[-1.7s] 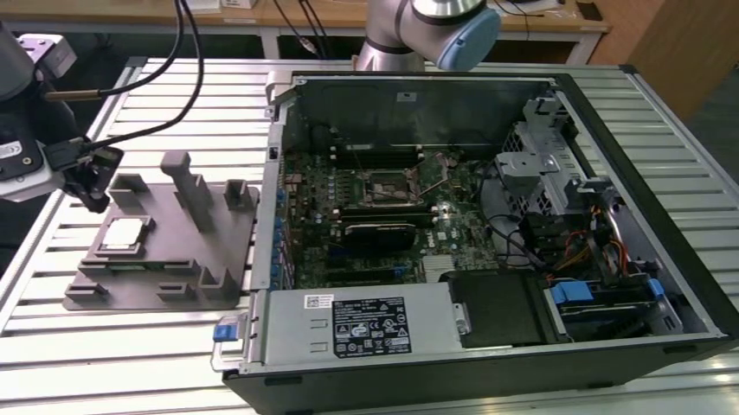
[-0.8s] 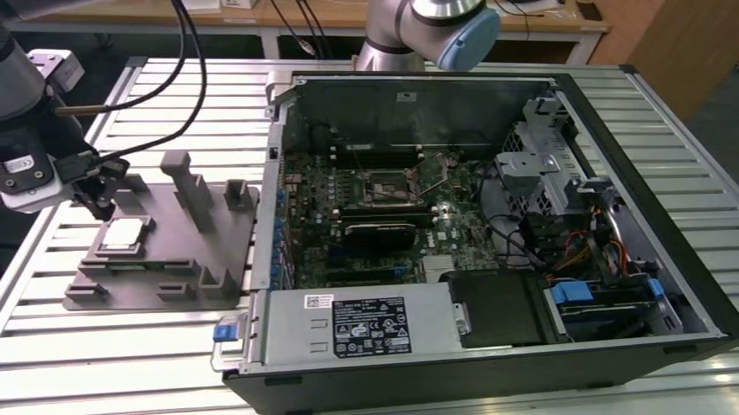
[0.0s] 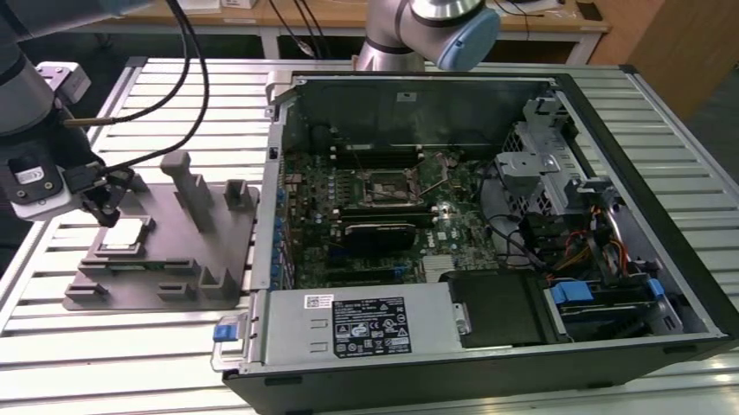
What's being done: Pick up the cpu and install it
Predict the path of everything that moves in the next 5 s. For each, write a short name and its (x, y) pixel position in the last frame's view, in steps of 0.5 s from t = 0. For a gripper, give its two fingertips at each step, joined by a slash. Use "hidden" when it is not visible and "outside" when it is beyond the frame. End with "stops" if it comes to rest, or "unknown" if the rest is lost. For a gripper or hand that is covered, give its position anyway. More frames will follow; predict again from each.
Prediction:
gripper: (117, 224)/(116, 224) (119, 228)/(119, 228) (122, 230)/(122, 230) (123, 232)/(123, 232) (122, 235)/(121, 235) (122, 236)/(122, 236) (123, 236)/(121, 236) (130, 236)/(114, 236) (135, 236)/(108, 235) stops

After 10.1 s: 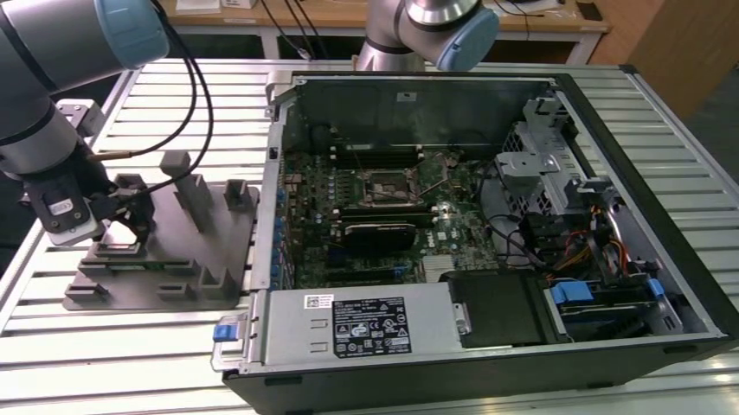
silver square CPU: (122, 234) (122, 234) (122, 234) (120, 233) (119, 232) (117, 229) (114, 225) (110, 221) (106, 216) (102, 212) (98, 207)
gripper: (146, 239)/(106, 239) (146, 239)/(106, 239) (145, 239)/(105, 239) (142, 240)/(109, 239) (141, 239)/(109, 239) (139, 236)/(106, 236) (136, 233)/(103, 233) (133, 229)/(100, 229) (131, 226)/(96, 225) (128, 222)/(93, 221) (124, 217)/(89, 217)

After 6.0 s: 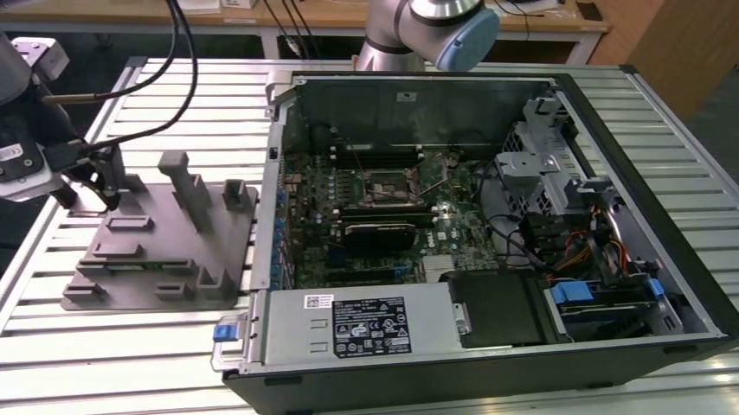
silver square CPU: (90, 198) (86, 194) (82, 189) (78, 185) (73, 180) (68, 176) (63, 171) (58, 165) (53, 159) (48, 153) (42, 147)
gripper: (117, 208)/(81, 207) (114, 204)/(77, 203) (111, 199)/(73, 199) (108, 195)/(70, 195) (105, 191)/(66, 190) (101, 187)/(62, 186) (98, 181)/(58, 181) (94, 176)/(54, 175) (90, 171)/(49, 170) (86, 165)/(44, 164) (81, 158)/(38, 157)

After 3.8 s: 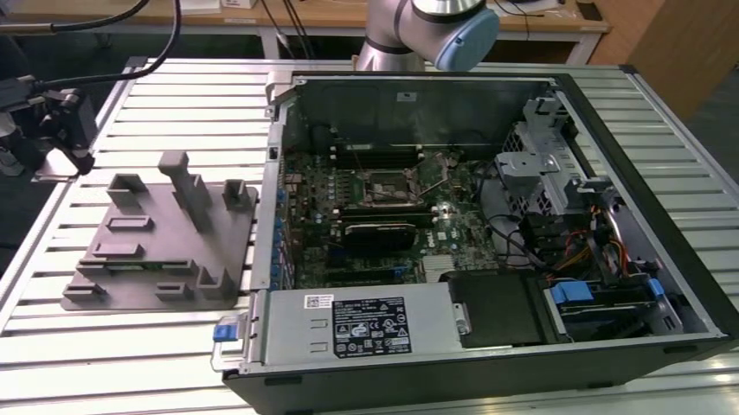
silver square CPU: (55, 161) (50, 156) (45, 150) (39, 143) (32, 135) (27, 128) (21, 121) (15, 113) (10, 105) (4, 97) (0, 91)
gripper: (92, 173)/(51, 172) (87, 167)/(46, 166) (83, 161)/(40, 160) (78, 154)/(35, 153) (74, 148)/(30, 147) (69, 141)/(24, 140) (64, 134)/(18, 132) (59, 127)/(12, 125) (54, 120)/(7, 119) (49, 113)/(0, 111) (43, 105)/outside

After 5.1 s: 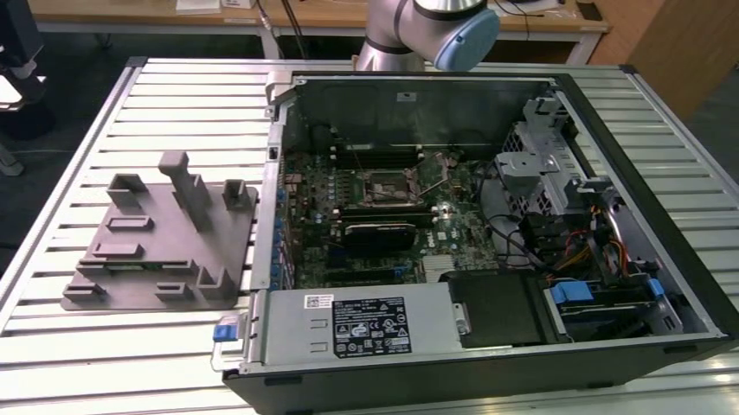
silver square CPU: (0, 90) (8, 90) (17, 90) (29, 90) (41, 90) (54, 90) (65, 90) (74, 90) (82, 90) (95, 90) (107, 90)
gripper: (43, 105)/outside (45, 104)/outside (59, 104)/(10, 103) (73, 104)/(24, 103) (84, 104)/(36, 103) (95, 104)/(47, 103) (105, 104)/(56, 103) (113, 104)/(65, 103) (122, 104)/(74, 103) (131, 104)/(84, 103) (142, 104)/(95, 103)

